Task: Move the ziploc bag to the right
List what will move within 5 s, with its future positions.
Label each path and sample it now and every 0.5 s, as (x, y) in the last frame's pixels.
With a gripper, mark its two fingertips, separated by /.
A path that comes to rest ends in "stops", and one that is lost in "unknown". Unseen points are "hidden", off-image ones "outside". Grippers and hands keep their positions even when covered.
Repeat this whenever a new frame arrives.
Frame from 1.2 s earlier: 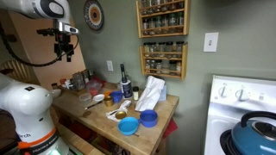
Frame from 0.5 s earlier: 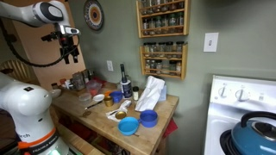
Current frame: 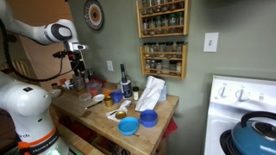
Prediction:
clear ziploc bag with red seal: (94, 86) (94, 86) (94, 86) (94, 86) (94, 86) (95, 85) (103, 74) (108, 71) (116, 69) (123, 69) (129, 71)
gripper: (84, 77)/(78, 76) (85, 76)/(79, 74) (89, 78)/(82, 75) (93, 85)/(86, 83) (94, 84)/(91, 83) (93, 83)/(92, 83) (96, 65)/(96, 64) (100, 59)/(99, 59) (108, 57)/(107, 56) (115, 54)/(115, 54) (117, 54)/(117, 53)

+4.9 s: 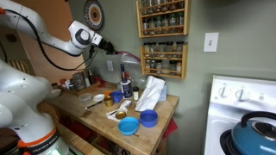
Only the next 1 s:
clear ziploc bag with red seal: (129, 69) (129, 78) (129, 80)
gripper: (117, 54)/(117, 54) (116, 54)/(116, 50) (105, 54)/(103, 47)

